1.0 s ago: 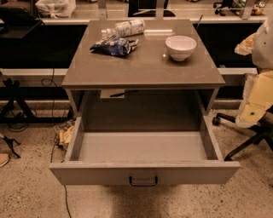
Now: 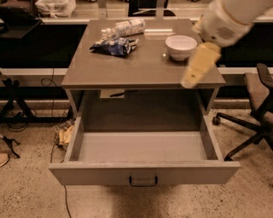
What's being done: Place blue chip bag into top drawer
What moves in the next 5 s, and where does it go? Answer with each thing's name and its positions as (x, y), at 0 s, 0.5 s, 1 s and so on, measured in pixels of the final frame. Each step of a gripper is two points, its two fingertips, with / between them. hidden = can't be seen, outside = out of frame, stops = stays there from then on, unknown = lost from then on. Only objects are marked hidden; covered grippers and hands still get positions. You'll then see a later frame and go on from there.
blue chip bag: (114, 46) (114, 46) (114, 46) (114, 46) (114, 46) (114, 46) (114, 46) (113, 46) (107, 45) (109, 41) (112, 39)
robot gripper: (186, 85)/(194, 29) (150, 65)/(163, 24) (133, 56)/(147, 24) (126, 54)/(138, 26) (117, 51)/(126, 27) (109, 50)/(118, 29) (102, 49)/(109, 31) (102, 51)/(108, 35) (110, 49)/(111, 41) (117, 42)/(117, 36) (122, 39)/(122, 34)

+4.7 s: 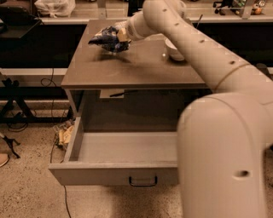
blue chip bag: (110, 40) (114, 39) (118, 38) (120, 45) (136, 69) (151, 89) (154, 95) (162, 116) (158, 120) (153, 125) (156, 135)
robot gripper: (119, 40)/(119, 34) (124, 39)/(123, 33) (128, 37)/(128, 33) (131, 45)/(131, 40) (149, 68)/(148, 63) (165, 87)/(164, 82) (165, 93)/(165, 88) (171, 113)/(171, 108) (167, 118)/(166, 114) (160, 122)/(160, 117) (153, 127)/(155, 119)

